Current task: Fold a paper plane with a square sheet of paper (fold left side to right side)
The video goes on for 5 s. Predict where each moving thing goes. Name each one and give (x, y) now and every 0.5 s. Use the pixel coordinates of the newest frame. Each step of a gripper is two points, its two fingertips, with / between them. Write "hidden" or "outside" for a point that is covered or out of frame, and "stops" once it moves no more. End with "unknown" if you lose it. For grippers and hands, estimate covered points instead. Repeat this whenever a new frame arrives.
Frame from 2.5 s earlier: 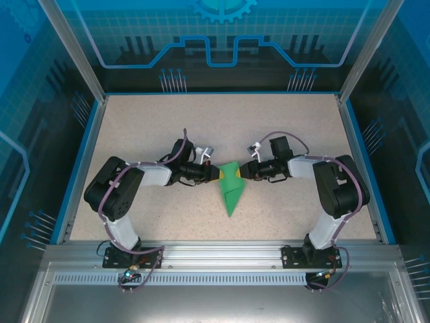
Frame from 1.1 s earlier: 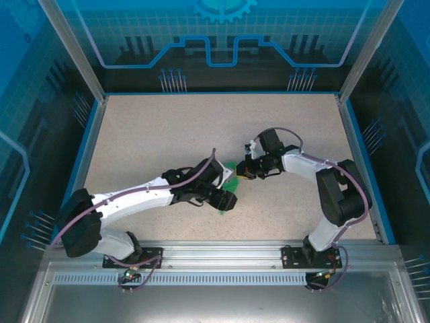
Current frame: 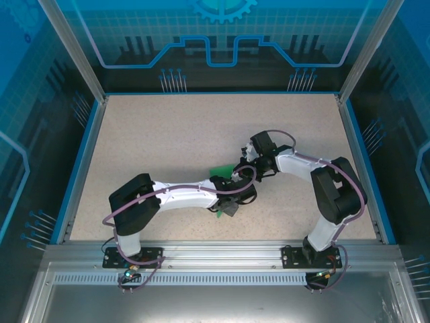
green folded paper: (222, 186) (223, 186) (225, 185) (229, 182) (232, 180) (230, 178) (229, 177) stops
robot's left gripper: (221, 199)/(229, 205) (224, 201)/(226, 202) (227, 200)/(227, 200) (229, 196)/(229, 196) (236, 194)/(236, 194) (231, 190)/(231, 190) (228, 188)/(228, 188) (225, 188)/(225, 188) (222, 187)/(223, 187) (218, 186)/(222, 184) (216, 179)/(220, 175)
robot's right gripper: (233, 179)/(233, 179) (232, 179)/(232, 179) (239, 155)/(251, 159) (250, 174)/(264, 179) (246, 181)/(260, 185) (240, 185)/(253, 187) (235, 179)/(247, 182) (228, 177)/(238, 180) (224, 174)/(234, 178) stops

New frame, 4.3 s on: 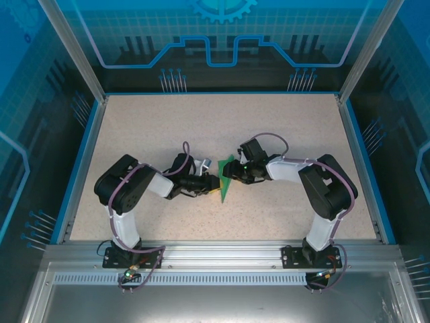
robot's left gripper: (221, 187)/(223, 186) (214, 182)/(218, 178) (218, 177)/(221, 175) (221, 175)/(221, 175) stops
robot's right gripper: (225, 175)/(234, 178) (225, 175)/(234, 178) (225, 175)/(234, 178) (224, 174)/(235, 177) (220, 159)/(236, 167) (217, 157)/(233, 165) (217, 159)/(234, 167) (217, 159)/(234, 167) (219, 158)/(236, 165) (225, 161)/(232, 164) (224, 162)/(231, 165)

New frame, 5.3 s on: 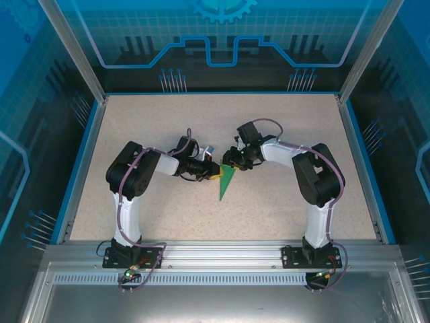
robot's left gripper: (223, 175)/(223, 175) (223, 174)/(224, 174) (222, 174)/(224, 172) (212, 172)/(214, 170) (225, 183)/(228, 181) (225, 187)/(229, 185) (223, 189)/(226, 188) (222, 192)/(225, 191) stops
robot's right gripper: (225, 164)/(232, 167) (226, 165)/(233, 168) (228, 167)/(235, 170) (228, 167)/(235, 170) (228, 167)/(235, 170) (228, 167)/(235, 170) (228, 167)/(235, 170) (227, 167)/(234, 170) (234, 167)/(237, 168) (223, 175)/(226, 176) (224, 177)/(226, 178)

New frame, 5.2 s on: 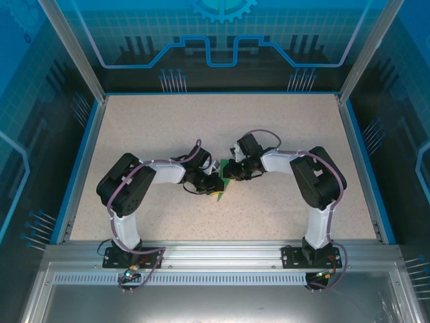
robot's left gripper: (222, 193)/(223, 192) (222, 193)/(223, 192) (222, 193)/(224, 192) (222, 193)/(224, 192) (222, 193)/(224, 192) (221, 192)/(224, 191) (223, 197)/(227, 195) (222, 199)/(226, 197) (221, 200)/(225, 198) (221, 200)/(225, 199) (217, 201)/(220, 199)
robot's right gripper: (224, 176)/(227, 177) (230, 169)/(232, 170) (236, 162)/(238, 163) (245, 153)/(247, 154) (226, 172)/(228, 173) stops

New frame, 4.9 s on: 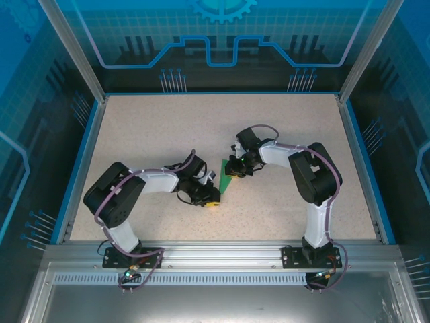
robot's left gripper: (217, 204)/(220, 203) (223, 190)/(226, 188) (222, 198)/(225, 197) (217, 205)/(220, 204) (209, 187)/(217, 185) (194, 177)/(204, 175) (185, 176)/(197, 174) (179, 175)/(193, 172) (177, 175)/(194, 171) (175, 174)/(194, 169) (173, 173)/(192, 169)
robot's right gripper: (227, 175)/(229, 176) (227, 175)/(229, 176) (227, 175)/(229, 176) (226, 175)/(229, 176) (228, 157)/(242, 159) (226, 176)/(239, 178) (226, 176)/(226, 176) (236, 189)/(237, 189) (238, 177)/(249, 178) (228, 188)/(237, 188) (231, 185)/(231, 185)

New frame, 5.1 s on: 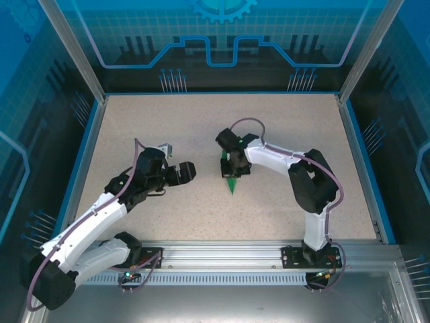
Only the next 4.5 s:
green folded paper: (231, 168) (234, 160) (237, 153) (240, 147) stops
robot's left gripper: (172, 173)/(192, 169) (169, 174)/(191, 172) (168, 177)/(190, 175) (165, 176)/(186, 172) (148, 167)/(168, 157) (135, 162)/(158, 158) (145, 155)/(168, 156) (143, 155)/(165, 156) stops
robot's right gripper: (231, 176)/(231, 176) (238, 154)/(239, 154) (238, 156)/(239, 156) (237, 155)/(243, 154) (254, 150)/(275, 145) (288, 173)/(312, 173) (286, 154)/(309, 153) (278, 154)/(300, 151) stops

